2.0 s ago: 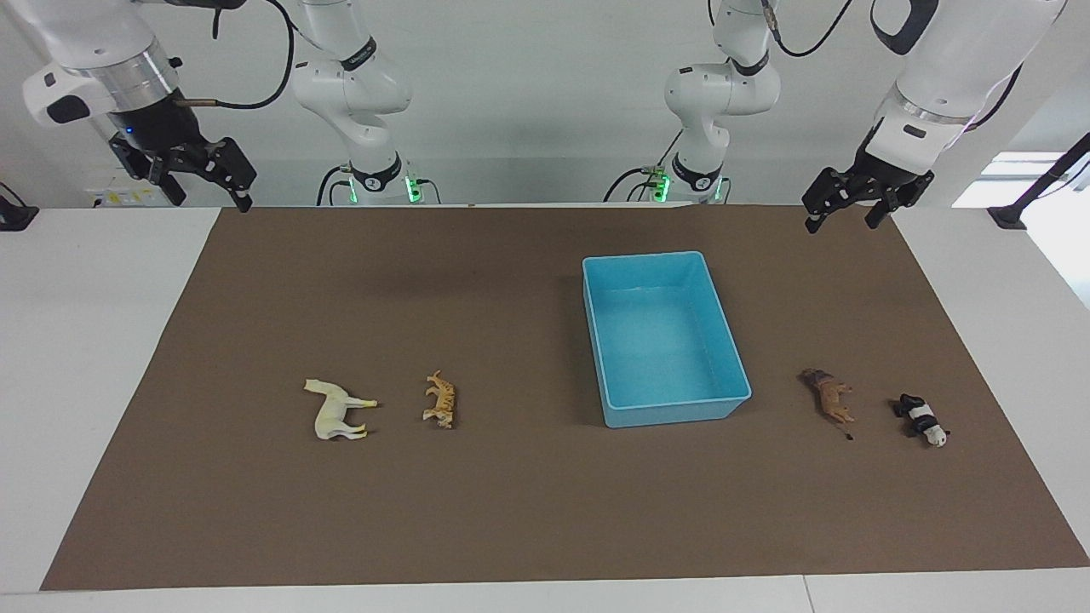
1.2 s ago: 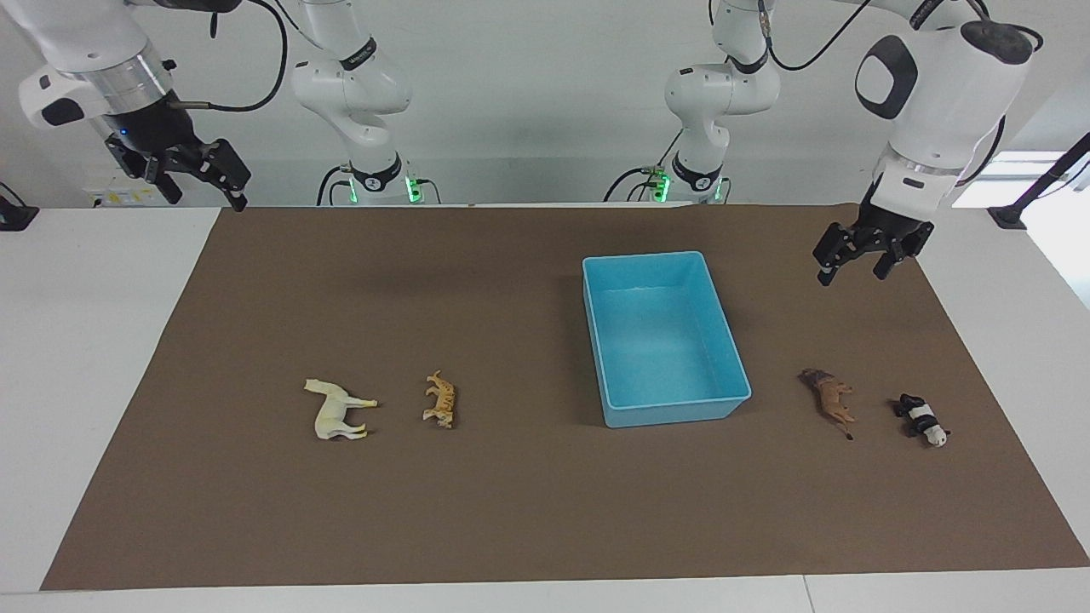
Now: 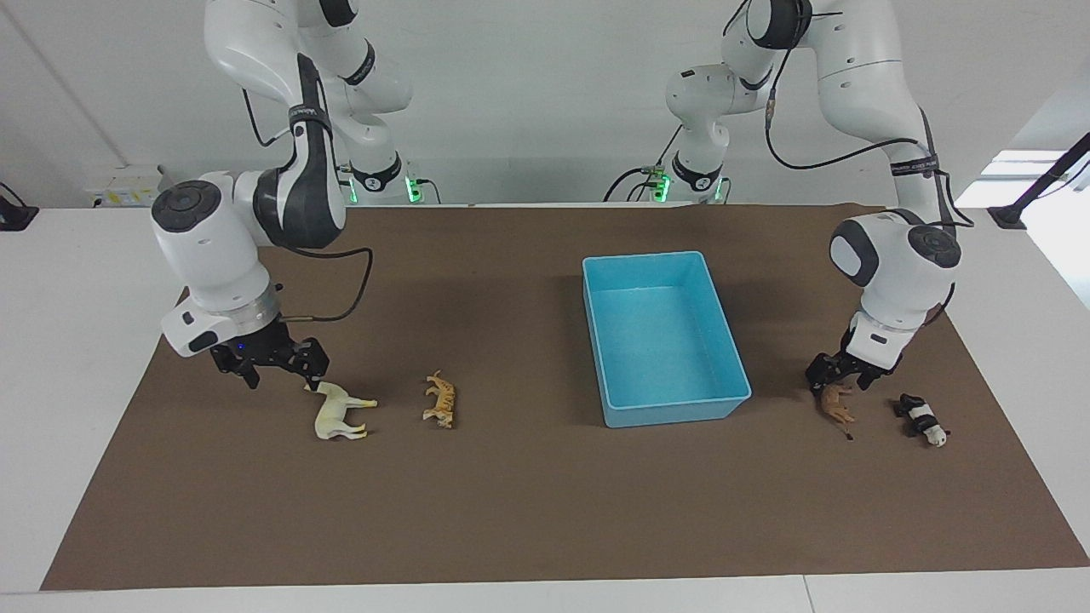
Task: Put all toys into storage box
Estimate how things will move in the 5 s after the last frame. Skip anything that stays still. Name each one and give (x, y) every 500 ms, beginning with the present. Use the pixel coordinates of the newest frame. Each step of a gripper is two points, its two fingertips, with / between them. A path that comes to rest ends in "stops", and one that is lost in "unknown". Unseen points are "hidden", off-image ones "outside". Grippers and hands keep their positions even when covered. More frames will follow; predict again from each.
cream toy horse: (337, 410) (337, 410) (337, 410) (337, 410) (337, 410) (356, 406) (404, 360) (466, 330) (614, 268) (641, 316) (663, 335)
brown toy lion: (829, 395) (831, 395) (831, 397) (808, 375) (700, 338) (678, 336) (650, 354) (625, 366) stops
robot's left gripper: (818, 394)/(862, 387) (814, 392)/(854, 386) (821, 394)/(848, 389) (805, 361)/(833, 352) (674, 320)/(702, 308) (663, 333)/(689, 322) (657, 326)/(695, 310) (791, 323)/(837, 305) (922, 384)/(970, 367) (926, 432)/(973, 417) (921, 436)/(967, 423)
robot's right gripper: (257, 386)/(313, 388) (284, 417)/(338, 418) (296, 419)/(348, 417) (302, 416)/(353, 410) (314, 418)/(349, 414) (335, 419)/(358, 416) (386, 364)/(410, 363) (451, 332)/(476, 332) (596, 270)/(618, 270) (632, 301)/(658, 300) (592, 294)/(643, 300)

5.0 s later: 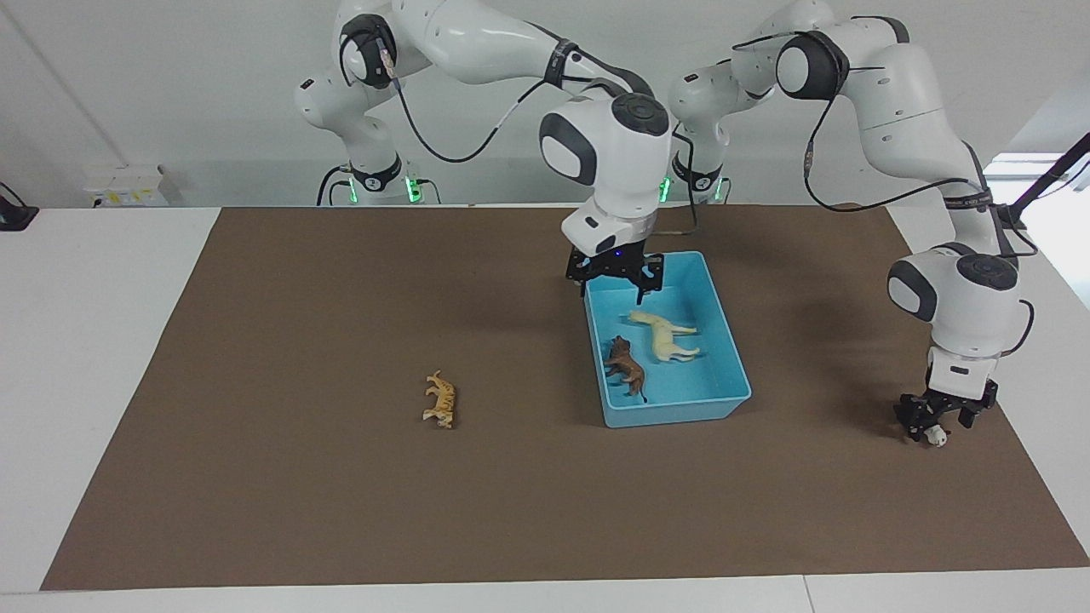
orange toy tiger: (441, 400) (441, 400) (441, 400) (441, 400) (441, 400) (437, 403) (478, 361) (601, 305) (646, 324) (647, 341) (647, 342)
black and white toy panda: (923, 421) (926, 421) (926, 394) (746, 343) (676, 334) (637, 342) (628, 344) stops
robot's left gripper: (920, 437)/(967, 423) (918, 436)/(945, 428) (918, 412)/(943, 400) (729, 353)/(754, 341) (664, 348)/(686, 336) (662, 339)/(701, 320) (789, 296)/(835, 278) (810, 264)/(860, 251) (810, 230)/(861, 223) stops
robot's right gripper: (587, 295)/(638, 302) (468, 367)/(521, 382) (421, 396)/(469, 410) (416, 391)/(462, 402) (417, 396)/(463, 406) (429, 403)/(453, 408) (465, 367)/(482, 370) (616, 290)/(634, 290) (634, 317)/(664, 317) (591, 301)/(645, 308) (357, 347)/(423, 352)

